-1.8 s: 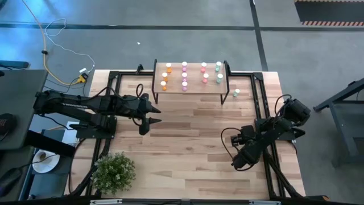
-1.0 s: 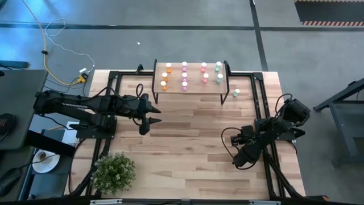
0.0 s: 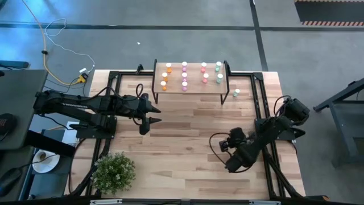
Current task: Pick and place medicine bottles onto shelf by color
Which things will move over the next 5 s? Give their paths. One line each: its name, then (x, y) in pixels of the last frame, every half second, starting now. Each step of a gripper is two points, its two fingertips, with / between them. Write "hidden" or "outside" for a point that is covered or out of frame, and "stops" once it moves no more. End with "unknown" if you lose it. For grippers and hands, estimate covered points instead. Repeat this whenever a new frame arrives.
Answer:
robot's right gripper: (231, 134)/(234, 133) (219, 122)/(222, 120) (215, 102)/(218, 100) (208, 94)/(211, 92) (209, 84)/(211, 81) (204, 85)/(207, 83) (202, 88)/(204, 85) stops

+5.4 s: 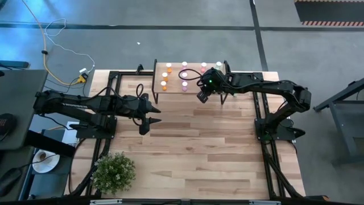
robot's right gripper: (201, 88)/(203, 86) (201, 89)/(204, 86) (201, 88)/(204, 85) (201, 88)/(204, 84) (201, 87)/(204, 84) (199, 87)/(204, 82) (201, 78)/(206, 73) (219, 71)/(225, 66) (238, 73)/(245, 71) (239, 78)/(246, 78) (240, 83)/(246, 83)

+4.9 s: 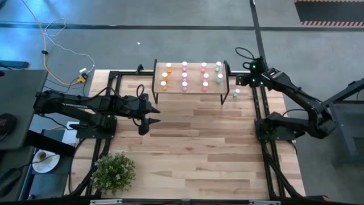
robot's right gripper: (240, 81)/(246, 82) (238, 89)/(244, 90) (237, 86)/(242, 88) (236, 88)/(241, 89) (235, 90)/(241, 91) (234, 91)/(240, 91) (236, 91)/(240, 92) (239, 92)/(243, 92) (241, 85)/(245, 85) (236, 78)/(240, 78) (223, 84)/(227, 83)

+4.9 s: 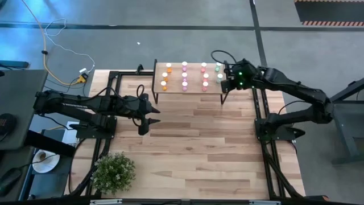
robot's left gripper: (160, 113)/(160, 121) (160, 113)/(160, 121) (160, 113)/(160, 121) (160, 113)/(160, 121) (160, 113)/(160, 121) (160, 113)/(160, 121) (160, 113)/(160, 121) (160, 113)/(160, 121) (160, 113)/(160, 121) (155, 120)/(154, 129) (142, 120)/(140, 128)
robot's right gripper: (225, 83)/(228, 82) (221, 84)/(225, 83) (217, 89)/(221, 87) (218, 87)/(222, 85) (217, 88)/(221, 86) (217, 88)/(222, 85) (218, 86)/(223, 83) (219, 80)/(224, 78) (222, 89)/(227, 86) (225, 100)/(229, 96) (222, 111)/(224, 106)

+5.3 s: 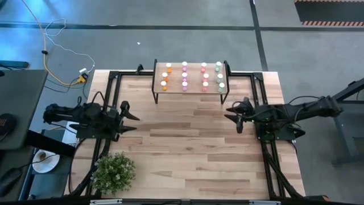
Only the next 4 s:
robot's right gripper: (224, 114)/(226, 110) (227, 115)/(228, 110) (230, 112)/(231, 107) stops

